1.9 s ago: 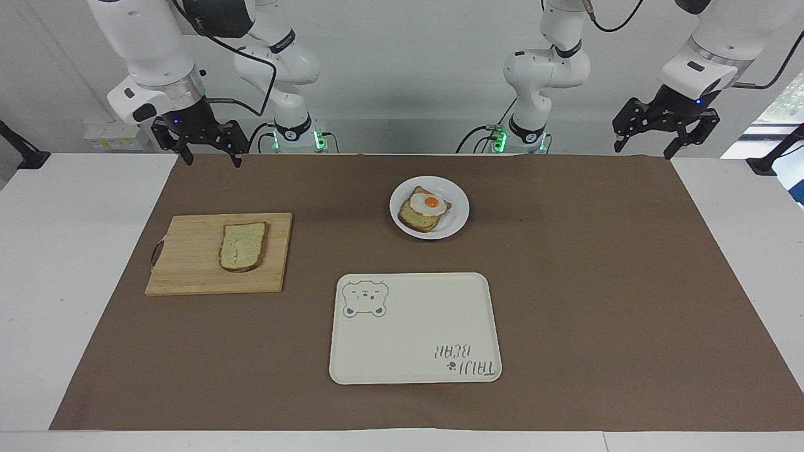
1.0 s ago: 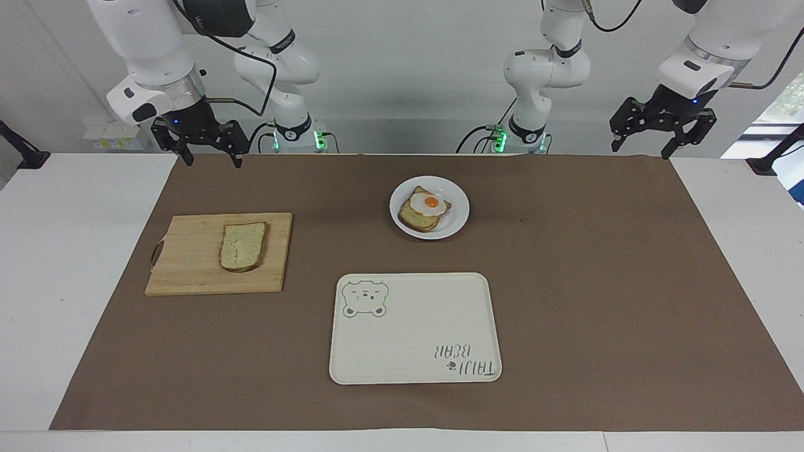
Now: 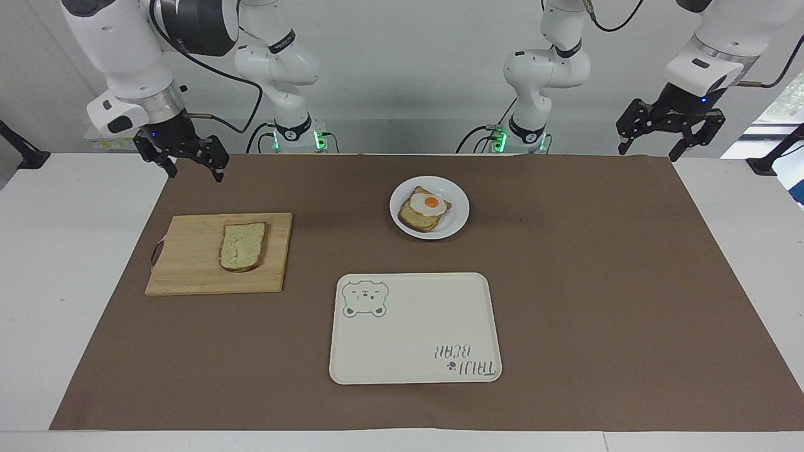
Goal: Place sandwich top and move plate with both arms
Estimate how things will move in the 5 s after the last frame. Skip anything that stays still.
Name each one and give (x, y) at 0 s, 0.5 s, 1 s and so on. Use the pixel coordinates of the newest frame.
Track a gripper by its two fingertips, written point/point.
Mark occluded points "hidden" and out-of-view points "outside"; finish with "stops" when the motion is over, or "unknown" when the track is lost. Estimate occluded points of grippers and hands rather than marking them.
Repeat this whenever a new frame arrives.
plain bread slice: (242, 246) (242, 246) (242, 246) (242, 246) (242, 246) (237, 240) (264, 234) (338, 216) (395, 196) (420, 192) (425, 205)
left gripper: (172, 177)/(220, 181) (186, 201)/(232, 203) (185, 215)/(228, 215) (205, 240)/(236, 236) (227, 250)/(235, 242) (218, 239)/(226, 230) (245, 230)/(251, 222) (320, 213)/(325, 206) (377, 191)/(382, 184) (405, 186)/(410, 179) (408, 201)/(414, 195)
right gripper: (622, 153)/(672, 161) (622, 153)/(672, 161) (626, 154)/(677, 161) (632, 154)/(683, 160) stops

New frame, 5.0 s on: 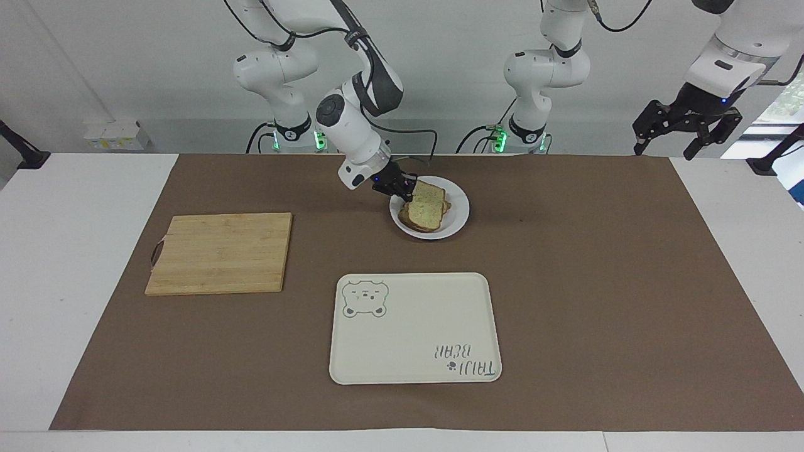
left gripper: (408, 201)/(413, 195) (394, 207)/(411, 205) (335, 209)/(368, 207) (292, 210)/(334, 208) (226, 189)/(273, 189) (181, 173)/(231, 175) stops
right gripper: (637, 154)/(688, 159) (637, 154)/(688, 159) (637, 154)/(688, 159) (637, 154)/(688, 159) (637, 154)/(688, 159) (637, 154)/(688, 159) (623, 153)/(673, 161) (585, 157)/(626, 174) (539, 175)/(571, 196) (481, 195)/(502, 217) (470, 198)/(488, 218)

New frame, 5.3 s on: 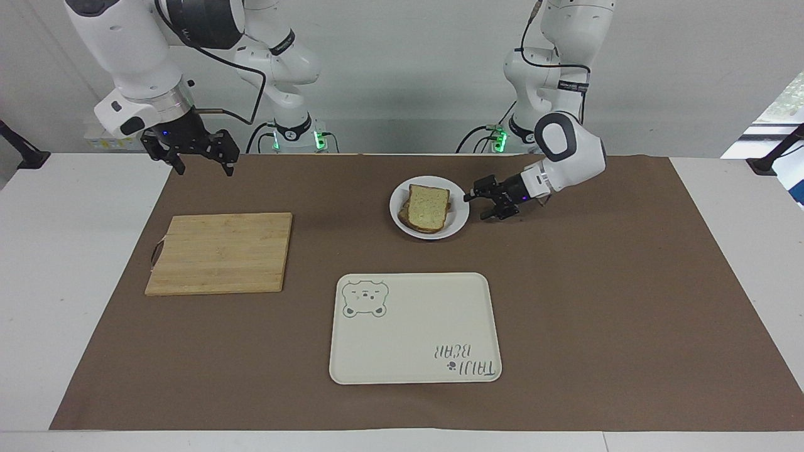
plain bread slice: (428, 207) (429, 209) (453, 228) (464, 275) (448, 312) (434, 320) stops
white round plate: (428, 207) (429, 206) (448, 224) (458, 270) (443, 307) (430, 315) stops
toast with fried egg: (425, 210) (424, 210) (445, 229) (454, 275) (439, 314) (428, 321) stops
right gripper: (465, 200)/(481, 218) (458, 211)/(464, 216) (480, 226)/(485, 230) (491, 264)/(496, 268) (477, 297)/(482, 301) (463, 302)/(471, 308) (465, 301)/(482, 312) (495, 300)/(516, 315) (533, 293)/(560, 308) (619, 246)/(661, 260) (643, 194)/(692, 207)

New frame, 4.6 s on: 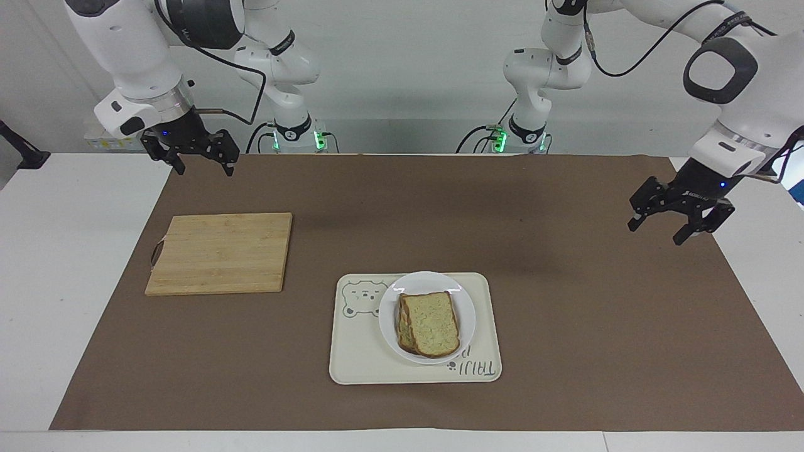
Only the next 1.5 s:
right gripper: (631, 230)/(677, 244) (647, 182)/(697, 194) (640, 154)/(691, 162) (632, 148)/(683, 155)

